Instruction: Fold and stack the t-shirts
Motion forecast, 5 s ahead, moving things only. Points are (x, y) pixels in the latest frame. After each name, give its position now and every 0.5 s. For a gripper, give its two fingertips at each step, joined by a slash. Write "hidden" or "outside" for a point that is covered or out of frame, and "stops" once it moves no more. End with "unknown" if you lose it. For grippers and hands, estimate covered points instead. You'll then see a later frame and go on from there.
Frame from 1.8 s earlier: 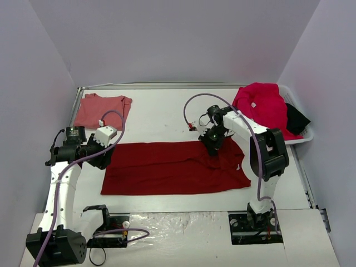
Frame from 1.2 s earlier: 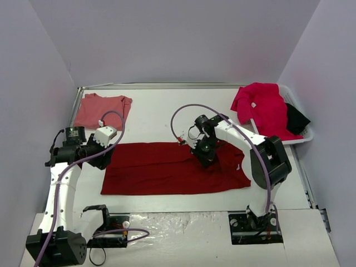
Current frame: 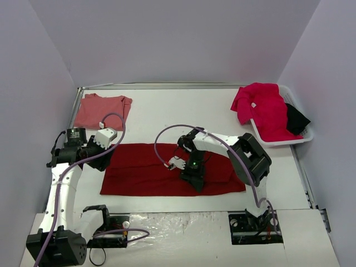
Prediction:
dark red t-shirt: (175, 169) (175, 169) (175, 169) (175, 169) (173, 159) (170, 147) (170, 147) (170, 147) (170, 147) (169, 147) (168, 143)
left gripper: (102, 170)/(109, 165) (102, 170)/(109, 165) (102, 170)/(109, 165) (102, 171)/(109, 165) (99, 159)/(106, 154) (99, 152)/(105, 146) (98, 154)/(104, 147) (100, 157)/(107, 149) (100, 160)/(108, 151) stops
right gripper: (191, 185)/(201, 191) (212, 165)/(219, 160) (225, 160)/(231, 153) (231, 166)/(237, 159) (221, 136)/(224, 135) (209, 106)/(214, 106) (211, 101)/(217, 105) (213, 112)/(221, 118) (213, 118)/(219, 123) (211, 123)/(215, 125) (199, 113)/(203, 115)

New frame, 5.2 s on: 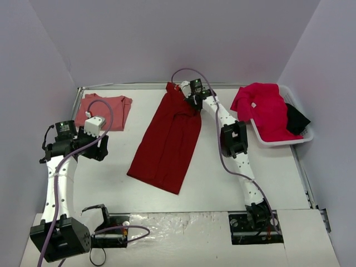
dark red t-shirt: (167, 142) (165, 140) (165, 140) (165, 140) (165, 140) (165, 140) (170, 138) (174, 137) stops
left gripper: (100, 161)/(107, 153) (100, 160)/(108, 153) (100, 161)/(108, 152) (100, 161)/(108, 152) (98, 161)/(106, 151) (95, 161)/(104, 151) (96, 161)/(105, 150) (97, 162)/(107, 151) (113, 171)/(126, 161) (130, 180)/(145, 172) (136, 184)/(154, 180)
right gripper: (195, 110)/(199, 111) (189, 108)/(195, 113) (185, 129)/(192, 133) (180, 149)/(189, 154) (176, 161)/(185, 165) (172, 169)/(181, 174) (184, 168)/(191, 171) (193, 166)/(198, 168) (212, 157)/(220, 159) (232, 149)/(242, 150) (232, 150)/(242, 151)

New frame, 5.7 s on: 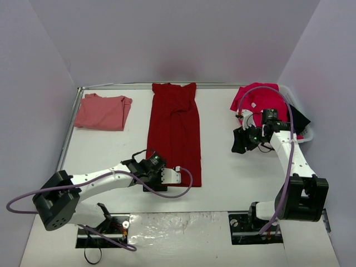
left gripper: (145, 191)/(166, 190) (143, 189)/(165, 188) (143, 186)/(159, 186) (144, 181)/(149, 180) (147, 177)/(151, 177) (149, 176)/(152, 176) (149, 176)/(152, 176) (149, 176)/(152, 176) (148, 174)/(151, 174) (142, 181)/(145, 181) (143, 184)/(146, 184)
right gripper: (233, 151)/(243, 153) (231, 153)/(242, 154) (225, 154)/(236, 156) (220, 159)/(232, 162) (208, 172)/(221, 174) (198, 182)/(212, 183) (194, 185)/(207, 186) (194, 185)/(199, 184) (198, 179)/(201, 179) (198, 181)/(201, 181) (200, 185)/(203, 184)

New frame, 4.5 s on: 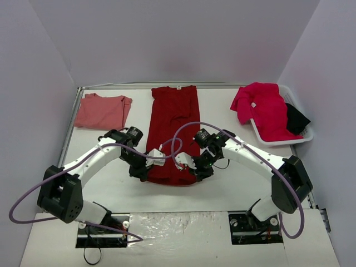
left gripper: (142, 181)/(145, 181) (143, 184)/(146, 184) (145, 175)/(148, 174) (146, 158)/(149, 158) (147, 148)/(151, 147) (148, 139)/(152, 139) (147, 132)/(153, 131) (146, 126)/(154, 123) (145, 136)/(155, 134) (141, 174)/(162, 172) (143, 172)/(159, 171)
right gripper: (197, 181)/(201, 180) (200, 184)/(203, 184) (200, 173)/(203, 172) (198, 154)/(201, 153) (199, 141)/(202, 141) (199, 132)/(203, 131) (198, 127)/(204, 127) (197, 123)/(206, 123) (202, 129)/(212, 129) (209, 156)/(221, 156) (212, 158)/(224, 158)

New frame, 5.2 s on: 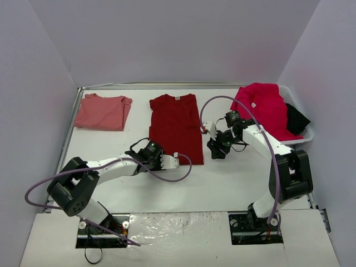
dark red t-shirt: (175, 131) (175, 133) (173, 137) (172, 137) (172, 138) (175, 142) (173, 153) (173, 153) (173, 151) (175, 147) (174, 144)
left gripper: (144, 171)/(157, 170) (144, 172)/(152, 172) (145, 171)/(149, 171) (145, 172)/(149, 172) (146, 173)/(149, 173) (145, 173)/(148, 173) (141, 178)/(145, 178) (139, 173)/(142, 173) (139, 161)/(142, 160) (142, 148)/(145, 147) (142, 150)/(145, 149)
right gripper: (212, 159)/(225, 159) (211, 160)/(224, 160) (203, 168)/(217, 169) (199, 169)/(212, 170) (196, 169)/(207, 170) (201, 172)/(204, 172) (204, 176)/(208, 176) (202, 165)/(206, 164) (199, 150)/(202, 149) (199, 136)/(202, 136) (198, 138)/(201, 137)

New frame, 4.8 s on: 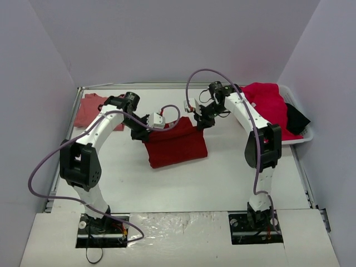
dark red t-shirt: (175, 143) (174, 145) (173, 148) (176, 154) (175, 154) (176, 153) (177, 151) (177, 149) (177, 146) stops
left gripper: (143, 142)/(146, 142) (141, 158)/(145, 157) (140, 173)/(143, 172) (140, 171)/(144, 170) (140, 160)/(144, 160) (141, 148)/(145, 147) (143, 143)/(146, 143) (144, 141)/(148, 140) (142, 139)/(148, 138) (133, 141)/(141, 140) (125, 144)/(133, 142)
right gripper: (197, 130)/(200, 130) (199, 146)/(203, 146) (202, 162)/(206, 161) (207, 163)/(211, 163) (204, 150)/(207, 149) (199, 135)/(202, 134) (195, 130)/(198, 130) (195, 130)/(202, 128) (190, 134)/(202, 133) (174, 144)/(187, 145) (158, 157)/(173, 159)

